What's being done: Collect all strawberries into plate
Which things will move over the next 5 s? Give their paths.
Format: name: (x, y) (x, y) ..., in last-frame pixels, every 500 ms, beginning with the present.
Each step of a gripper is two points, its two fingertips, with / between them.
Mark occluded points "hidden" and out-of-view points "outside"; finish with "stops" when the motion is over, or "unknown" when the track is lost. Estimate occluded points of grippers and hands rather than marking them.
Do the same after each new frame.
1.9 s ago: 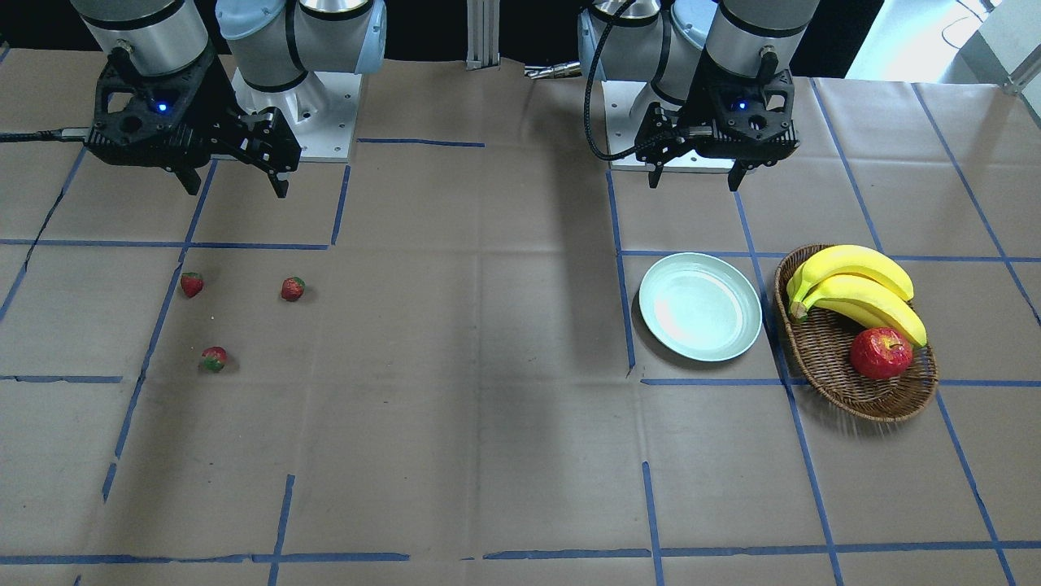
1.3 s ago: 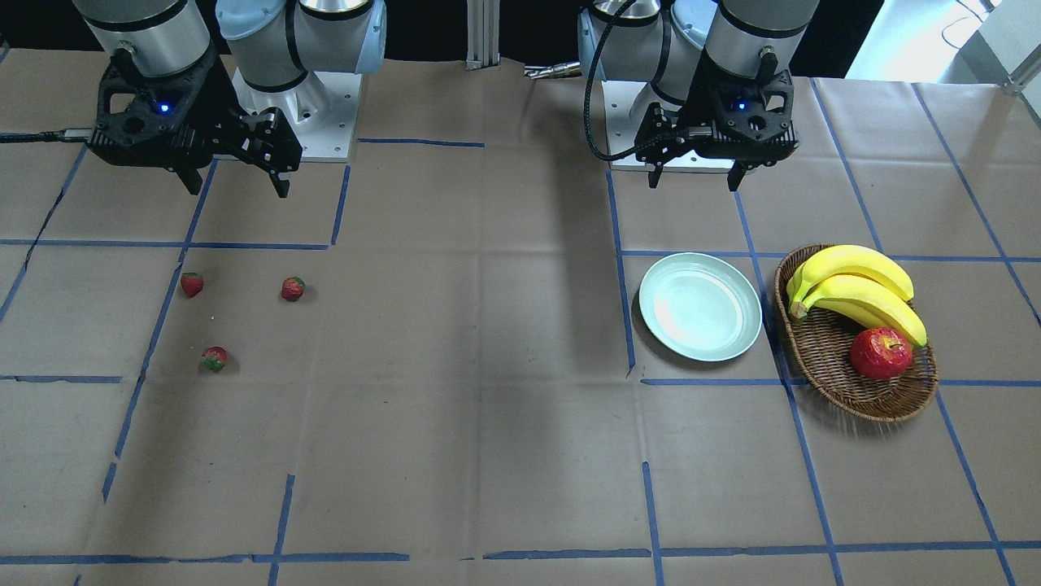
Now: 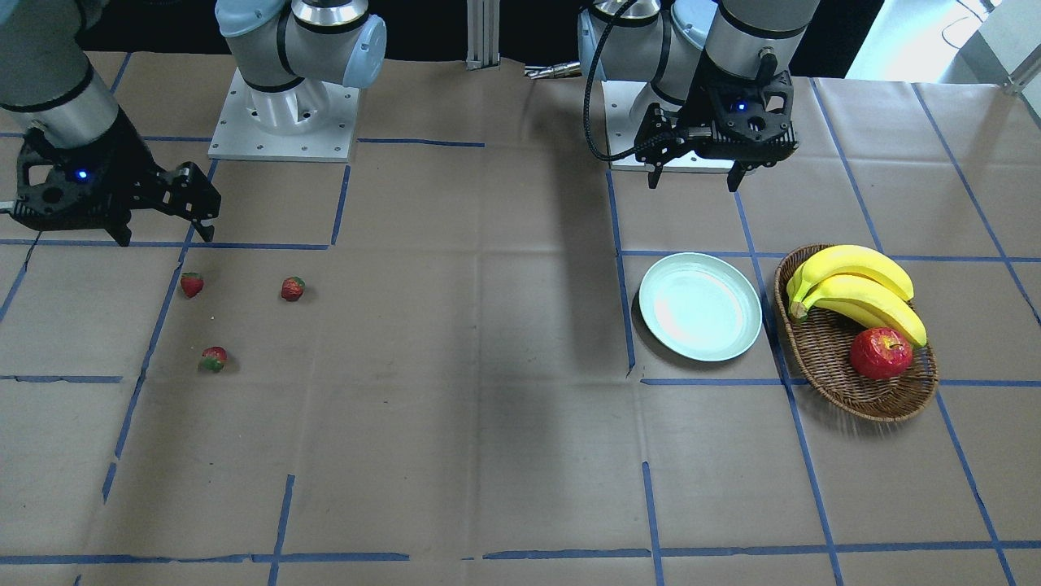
red strawberry: (215, 358) (215, 358) (215, 358) (215, 358) (214, 358) (209, 354) (226, 350) hidden hidden hidden (493, 335)
robot's right gripper: (209, 236)/(132, 240) (234, 302)/(166, 306) (246, 353)/(184, 356) (245, 353)/(185, 356) (240, 350)/(200, 351) (223, 356)/(204, 357) (237, 344)/(218, 343) (391, 335)/(374, 333) (486, 326)/(469, 325) (498, 327)/(472, 324) (494, 311)/(435, 304)

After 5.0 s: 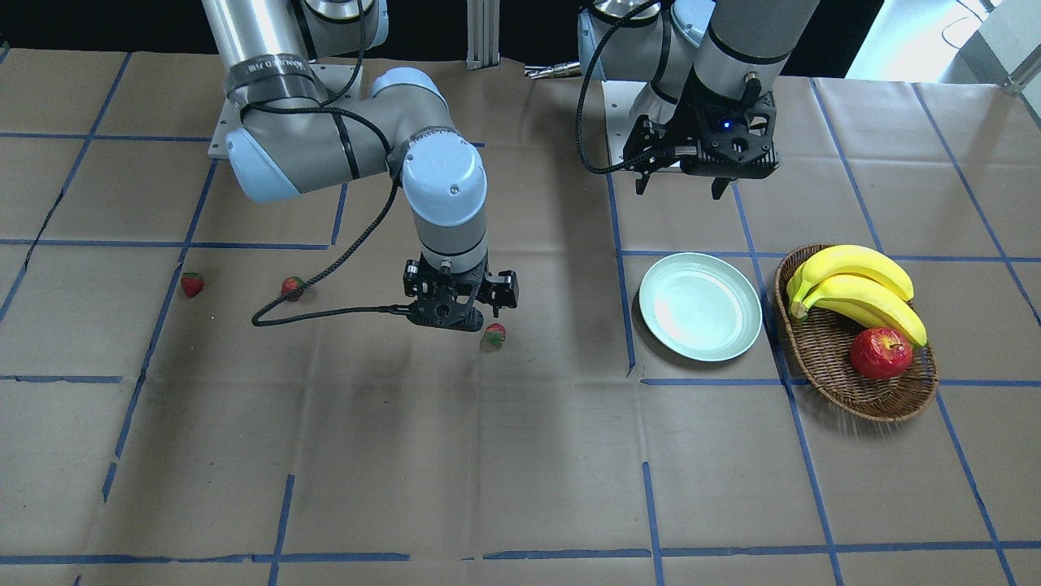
red strawberry: (493, 335) (493, 335) (493, 335) (493, 335) (493, 335) hidden hidden hidden hidden hidden (708, 337)
red strawberry: (293, 288) (293, 288) (293, 288) (293, 288) (293, 288) (293, 288) (293, 288) (292, 288) (285, 287) (287, 288) (378, 301)
robot's left gripper: (710, 195)/(642, 191) (687, 240)/(621, 238) (603, 310)/(541, 306) (545, 337)/(488, 330) (527, 332)/(473, 330) (526, 331)/(473, 333) (516, 332)/(478, 335) (510, 332)/(490, 333) (611, 313)/(591, 311) (699, 305)/(680, 303) (720, 311)/(686, 306)
robot's right gripper: (492, 310)/(434, 302) (375, 241)/(307, 232) (314, 229)/(249, 223) (318, 258)/(259, 255) (311, 286)/(256, 281) (316, 301)/(263, 295) (320, 295)/(270, 290) (311, 296)/(282, 293) (304, 296)/(284, 294) (297, 297)/(276, 295) (373, 309)/(351, 306)

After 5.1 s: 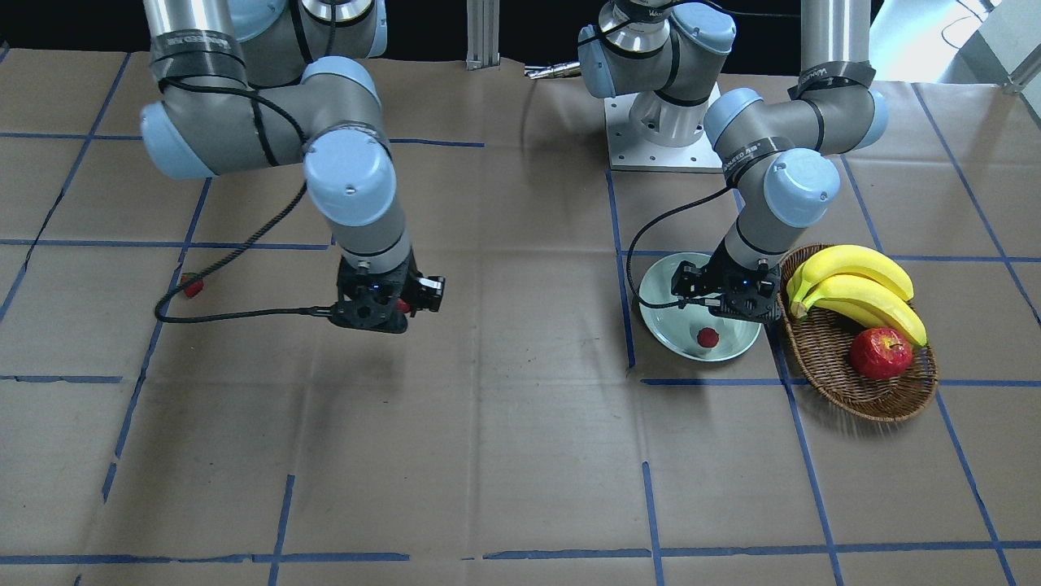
red strawberry: (405, 304) (475, 320) (508, 312) (537, 300) (540, 302) (542, 304) (542, 304) (568, 306) (613, 309) (658, 313) (675, 313)
robot's left gripper: (727, 312)/(684, 305) (743, 313)/(689, 304) (746, 309)/(690, 300) (706, 307)/(648, 303) (615, 295)/(559, 296) (580, 303)/(526, 302) (575, 306)/(525, 306) (566, 307)/(528, 307) (558, 310)/(540, 310) (642, 323)/(623, 321) (709, 313)/(691, 310)
robot's right gripper: (414, 312)/(391, 310) (489, 324)/(469, 321) (498, 327)/(469, 324) (492, 321)/(433, 315) (367, 284)/(301, 281) (263, 250)/(198, 251) (207, 244)/(143, 245) (198, 263)/(138, 262) (215, 286)/(159, 286) (220, 281)/(165, 281) (212, 280)/(179, 280)

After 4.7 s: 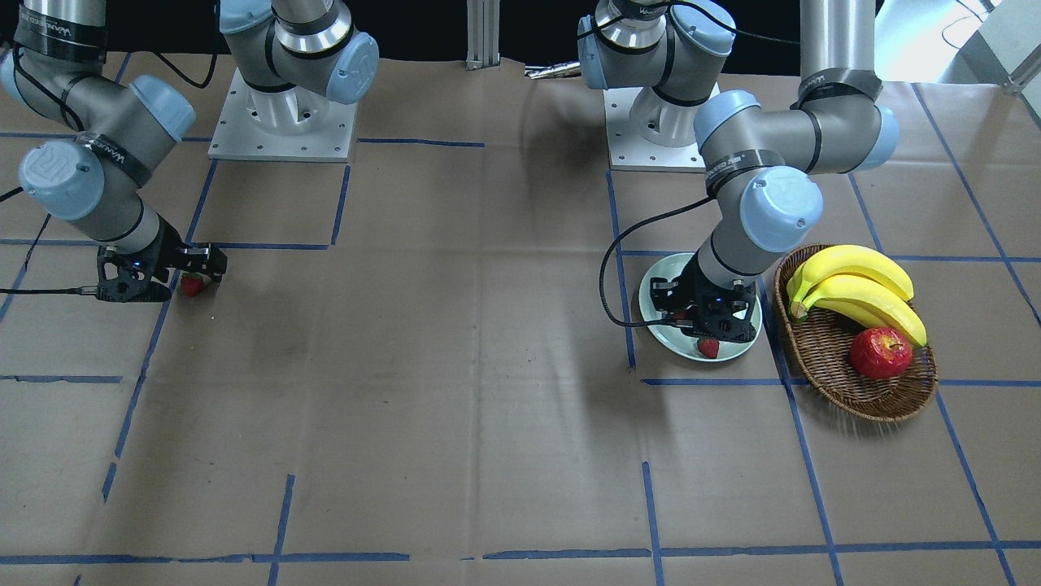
red strawberry: (192, 283) (178, 288) (163, 294) (222, 305) (320, 309) hidden (483, 308) (482, 312) stops
robot's left gripper: (682, 319)/(663, 317) (717, 308)/(699, 306) (735, 308)/(691, 302) (746, 308)/(693, 302) (751, 310)/(694, 302) (732, 311)/(672, 301) (714, 310)/(655, 300) (706, 310)/(647, 300) (667, 302)/(609, 293) (584, 293)/(527, 286) (523, 309)/(468, 303)
robot's right gripper: (220, 279)/(169, 279) (204, 282)/(185, 281) (179, 288)/(159, 288) (222, 303)/(200, 302) (392, 304)/(372, 303) (482, 304)/(464, 303) (499, 308)/(462, 305) (498, 311)/(442, 306) (410, 276)/(346, 271) (310, 221)/(238, 214) (282, 200)/(205, 197)

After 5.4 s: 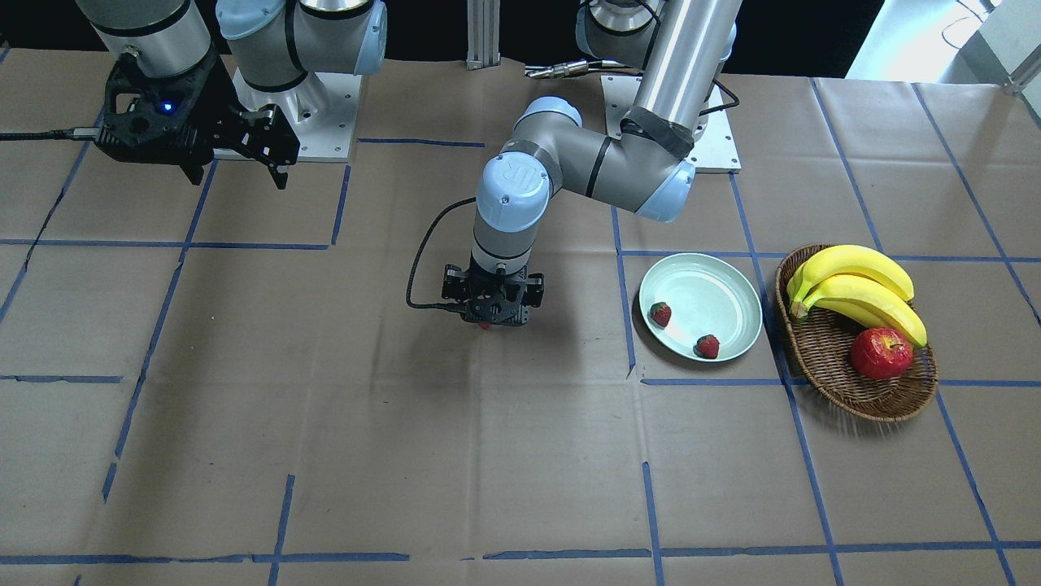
red strawberry: (481, 317) (484, 317) (487, 317) (574, 309) (685, 298) hidden hidden hidden (729, 291) stops
robot's left gripper: (515, 311)/(463, 306) (505, 314)/(471, 311) (497, 315)/(478, 313) (579, 317)/(559, 314) (700, 297)/(681, 293) (721, 286)/(703, 283) (736, 289)/(694, 282) (756, 287)/(698, 280) (719, 254)/(650, 250) (663, 225)/(589, 213) (682, 240)/(606, 225)

